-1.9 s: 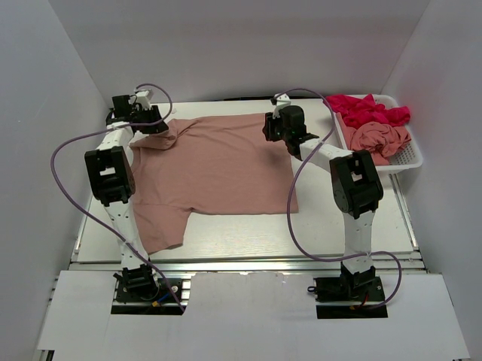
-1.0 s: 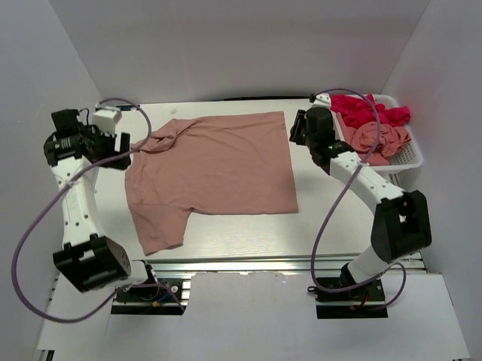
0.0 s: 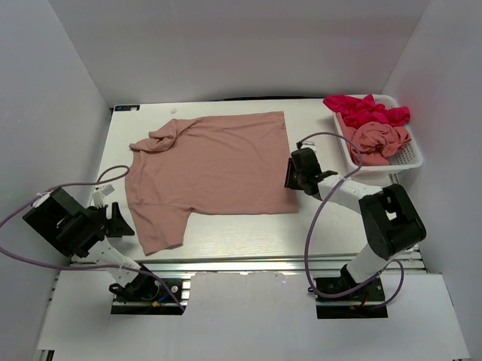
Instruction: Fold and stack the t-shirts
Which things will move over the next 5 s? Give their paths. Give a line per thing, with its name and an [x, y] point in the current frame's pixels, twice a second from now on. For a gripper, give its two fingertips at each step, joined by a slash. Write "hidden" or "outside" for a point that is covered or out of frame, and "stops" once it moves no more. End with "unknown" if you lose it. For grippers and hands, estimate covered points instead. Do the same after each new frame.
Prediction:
robot's left gripper: [123, 234]/[134, 232] [121, 235]/[133, 234] [123, 237]/[136, 237] [122, 238]/[136, 238] [127, 238]/[137, 237] [142, 237]/[146, 236] [138, 233]/[138, 233] [130, 224]/[130, 224] [120, 222]/[135, 225] [120, 230]/[135, 232] [135, 241]/[147, 242]
robot's right gripper: [287, 181]/[294, 182] [294, 176]/[300, 178] [298, 180]/[305, 184] [291, 184]/[297, 186] [286, 184]/[292, 185] [284, 179]/[290, 180] [290, 191]/[298, 193] [295, 205]/[303, 208] [294, 204]/[302, 207] [297, 200]/[305, 203] [297, 199]/[305, 202]

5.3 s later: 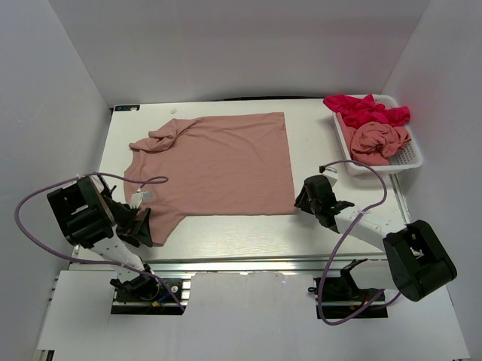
pink t-shirt with pixel-art print: [208, 171] [208, 171] [208, 171] [208, 171] [208, 171] [208, 171] [208, 171] [208, 171] [209, 166] [210, 150] [207, 152]
robot's left gripper: [140, 245]/[152, 245] [127, 241]/[142, 242] [124, 239]/[141, 241] [135, 246]/[139, 246] [137, 244]/[137, 244] [136, 240]/[136, 240] [135, 238]/[135, 238] [135, 235]/[135, 235] [119, 199]/[119, 199] [97, 159]/[97, 159] [74, 104]/[74, 104]
robot's right gripper: [297, 199]/[306, 202] [298, 198]/[306, 201] [298, 194]/[306, 197] [298, 197]/[306, 200] [296, 198]/[304, 201] [292, 199]/[300, 202] [291, 208]/[299, 210] [288, 206]/[288, 206] [291, 200]/[291, 200] [291, 169]/[291, 169] [289, 117]/[289, 117]

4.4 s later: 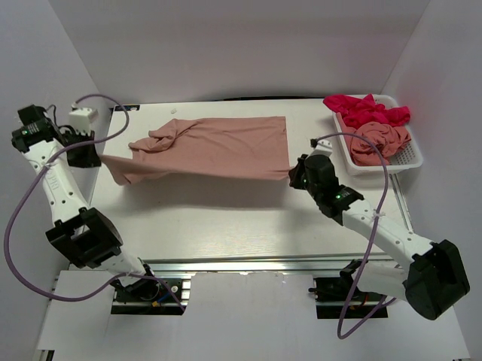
pink t-shirt with pixel-art print: [211, 150] [207, 152] [203, 154] [199, 164] [198, 176] [212, 166] [222, 167] stops
robot's left gripper: [100, 163]/[100, 163] [74, 106]/[74, 106] [55, 69]/[55, 69] [55, 67]/[55, 67] [48, 42]/[48, 42] [128, 105]/[128, 105] [157, 119]/[157, 119] [162, 97]/[179, 98] [128, 107]/[149, 105] [121, 145]/[145, 147] [129, 191]/[150, 194]
robot's right gripper: [291, 172]/[291, 172] [289, 118]/[289, 118] [306, 103]/[306, 103] [348, 105]/[348, 105] [325, 99]/[325, 99] [302, 102]/[302, 102] [297, 112]/[297, 112] [291, 102]/[302, 104] [300, 101]/[321, 105] [301, 156]/[322, 163] [309, 173]/[330, 180]

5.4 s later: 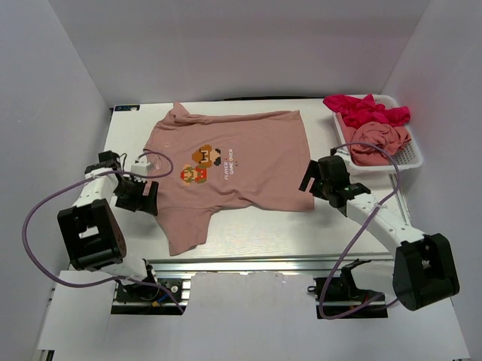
robot's left gripper: [137, 210]/[156, 214] [141, 216]/[159, 220] [143, 211]/[161, 212] [144, 206]/[161, 205] [143, 203]/[160, 203] [142, 202]/[159, 202] [139, 204]/[157, 205] [143, 215]/[159, 216] [131, 152]/[147, 151] [139, 135]/[154, 134] [167, 129]/[181, 130]
robot's right gripper: [303, 184]/[324, 191] [295, 188]/[313, 197] [301, 201]/[318, 211] [301, 208]/[315, 216] [302, 206]/[302, 206] [310, 194]/[310, 194] [317, 196]/[317, 196] [305, 189]/[321, 194] [293, 169]/[309, 173] [281, 139]/[295, 142] [267, 141]/[280, 143]

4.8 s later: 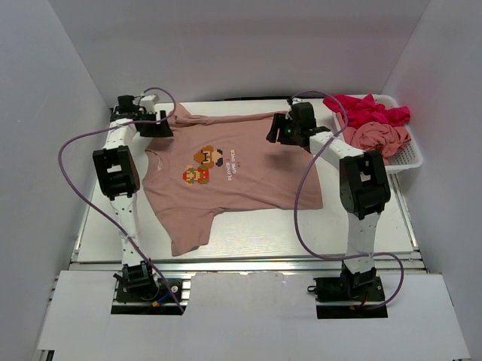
robot's left gripper: [159, 134]/[173, 134] [160, 88]/[179, 91] [193, 126]/[209, 131] [194, 128]/[209, 133] [198, 123]/[214, 129] [183, 121]/[202, 125] [174, 114]/[193, 117] [174, 118]/[192, 120] [186, 111]/[204, 113] [185, 105]/[203, 106] [172, 61]/[193, 61]
robot's right gripper: [268, 138]/[281, 139] [270, 142]/[284, 143] [272, 139]/[286, 140] [278, 142]/[292, 144] [277, 146]/[290, 147] [274, 148]/[288, 149] [276, 149]/[289, 150] [276, 148]/[290, 150] [273, 150]/[287, 151] [270, 151]/[284, 151] [264, 156]/[278, 155]

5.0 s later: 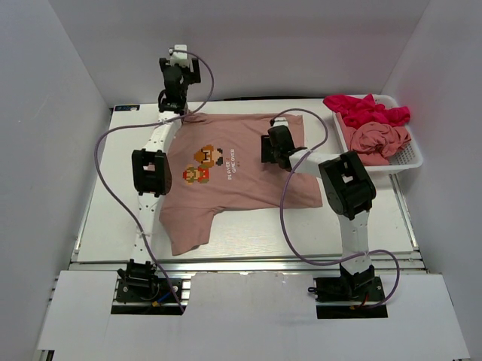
robot's left gripper: [174, 65]/[195, 65] [157, 103]/[176, 101] [159, 135]/[178, 135] [162, 146]/[181, 146] [163, 154]/[182, 155] [166, 162]/[183, 162] [164, 159]/[181, 159] stops
robot's right gripper: [265, 156]/[278, 155] [284, 143]/[300, 143] [270, 129]/[286, 129] [285, 128]/[299, 129] [295, 123]/[309, 124] [301, 112]/[313, 115] [293, 118]/[304, 120] [294, 121]/[304, 123] [300, 122]/[300, 122] [301, 123]/[301, 123] [304, 116]/[304, 116]

